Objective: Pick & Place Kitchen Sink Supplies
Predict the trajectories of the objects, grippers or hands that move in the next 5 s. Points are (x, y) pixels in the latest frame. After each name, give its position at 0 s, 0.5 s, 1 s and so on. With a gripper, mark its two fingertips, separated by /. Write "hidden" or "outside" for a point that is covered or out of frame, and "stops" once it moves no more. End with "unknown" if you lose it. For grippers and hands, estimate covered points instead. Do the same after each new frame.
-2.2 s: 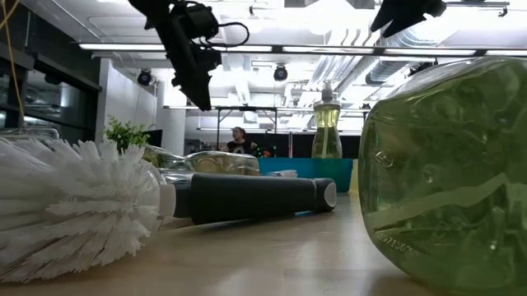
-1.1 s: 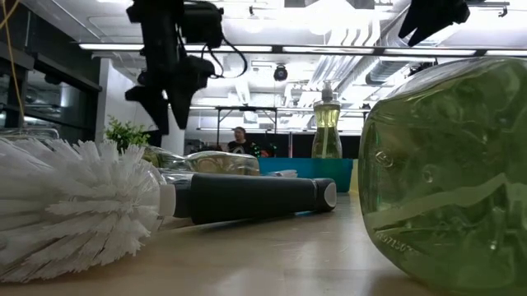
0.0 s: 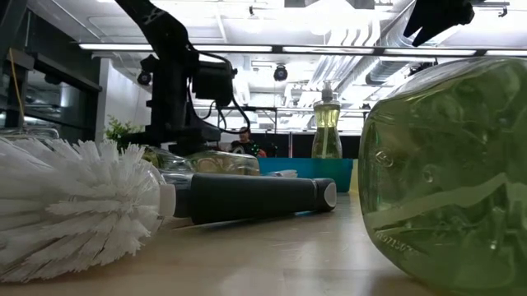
white-bristled bottle brush with black handle: hidden hidden (146, 139) (166, 109) (176, 119) (184, 130) (183, 145) (179, 152) (181, 153) stops
robot's left gripper: (156, 191)/(178, 192) (150, 190)/(159, 191) (166, 159)/(173, 157) (204, 105)/(206, 106) (207, 108)/(209, 110) (202, 131)/(202, 133) (200, 149)/(199, 151) (193, 153)/(193, 155) (198, 153)/(198, 154) (199, 157)/(198, 158) (198, 160)/(198, 161)
robot's right gripper: (405, 38)/(414, 47) (405, 38)/(414, 47) (405, 38)/(413, 46) (405, 39)/(413, 47) (402, 38)/(412, 46) (401, 38)/(413, 45) (398, 41)/(411, 47) (395, 44)/(408, 50) stops

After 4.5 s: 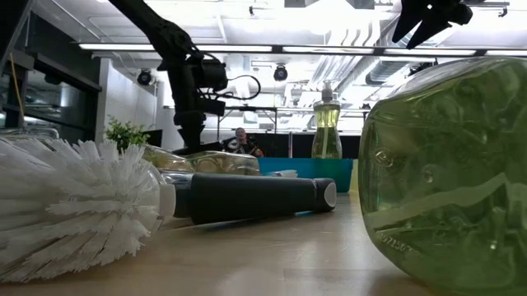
robot's left gripper: (199, 157)/(198, 158) (198, 160)/(198, 161) (199, 159)/(199, 161) (198, 158)/(198, 160) (197, 159)/(197, 162) (194, 160)/(194, 163) (191, 157)/(191, 160) (195, 143)/(197, 144) (198, 131)/(201, 131) (200, 106)/(204, 104) (189, 90)/(195, 87)

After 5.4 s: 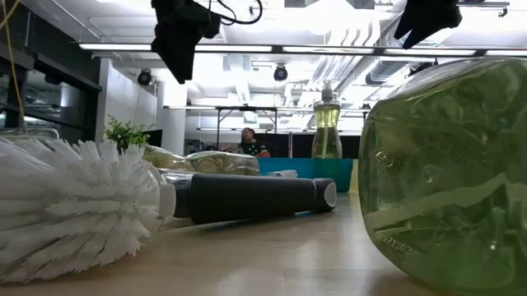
robot's left gripper: (183, 85)/(189, 82) (182, 77)/(190, 73) (180, 71)/(189, 66) (149, 88)/(162, 83) (55, 110)/(73, 110) outside outside outside outside outside outside
robot's right gripper: (396, 40)/(404, 49) (397, 39)/(404, 48) (408, 43)/(414, 54) (413, 55)/(417, 69) (418, 51)/(419, 66) (419, 51)/(420, 66) (435, 46)/(434, 62) (446, 36)/(445, 55) (443, 34)/(442, 54) stops

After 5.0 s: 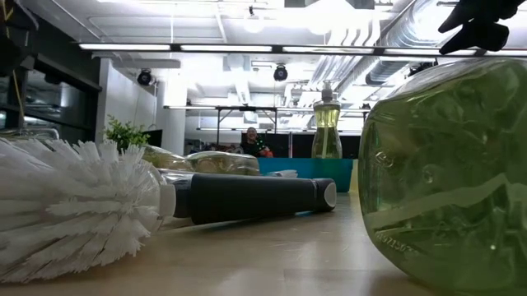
white-headed dish brush with black handle: hidden hidden hidden hidden hidden (90, 62) (176, 94) (199, 118) (203, 132) (197, 137) (195, 141)
robot's left gripper: outside outside outside outside outside (112, 74)/(119, 69) (193, 93)/(196, 93) (203, 123)/(205, 124) (210, 137)/(212, 138) (189, 149)/(189, 149) (189, 153)/(189, 154)
robot's right gripper: (439, 34)/(440, 53) (429, 36)/(431, 55) (426, 40)/(428, 57) (426, 40)/(428, 57) (427, 40)/(428, 57) (419, 34)/(420, 51) (404, 29)/(411, 44) (401, 20)/(412, 34) (403, 23)/(416, 35) (404, 24)/(418, 35) (399, 28)/(413, 39)

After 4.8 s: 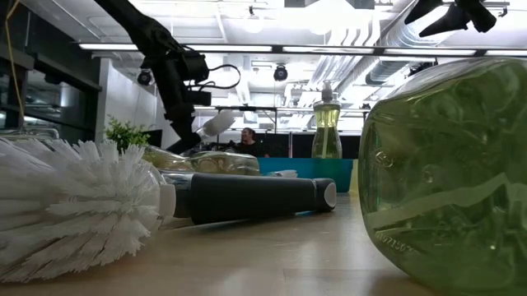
white-headed dish brush with black handle: (196, 138) (194, 145) (194, 151) (194, 158) stops
robot's left gripper: (192, 148)/(193, 148) (188, 158)/(188, 159) (186, 158)/(187, 160) (178, 159)/(179, 161) (189, 134)/(194, 131) (222, 117)/(232, 109) (239, 109)/(256, 97) (226, 116)/(244, 102) (190, 122)/(220, 103) (171, 140)/(209, 125) (164, 166)/(203, 158)
robot's right gripper: (403, 25)/(417, 36) (396, 31)/(410, 42) (396, 32)/(411, 42) (395, 31)/(409, 43) (394, 31)/(407, 42) (395, 31)/(404, 44) (403, 39)/(411, 52) (420, 47)/(427, 61) (427, 51)/(432, 64) stops

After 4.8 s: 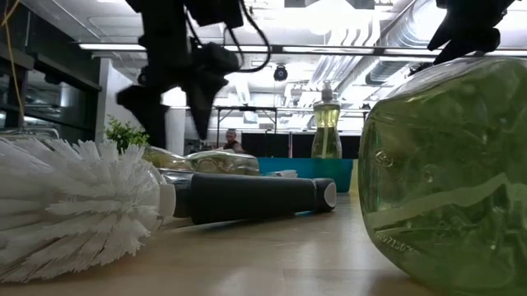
clear bottle of yellow-green dish soap: (179, 171) (173, 165) (166, 158) (159, 152) (174, 97) (200, 77) (234, 80) (243, 117) (267, 115) (274, 117) (269, 94)
robot's left gripper: (164, 154)/(203, 143) (153, 187)/(191, 187) (138, 204)/(163, 208) (117, 182)/(133, 185) (128, 114)/(135, 112) (186, 77)/(197, 71) (214, 98)/(225, 94) (225, 137)/(232, 136) (251, 131)/(254, 134) (263, 133)/(266, 136) (258, 119)/(262, 122)
robot's right gripper: (429, 52)/(434, 66) (430, 54)/(436, 67) (431, 53)/(437, 67) (431, 54)/(436, 67) (426, 30)/(422, 49) (410, 11)/(400, 32) (407, 15)/(402, 37) (413, 29)/(415, 48) (409, 34)/(416, 51) (407, 35)/(416, 52) (397, 25)/(405, 42)

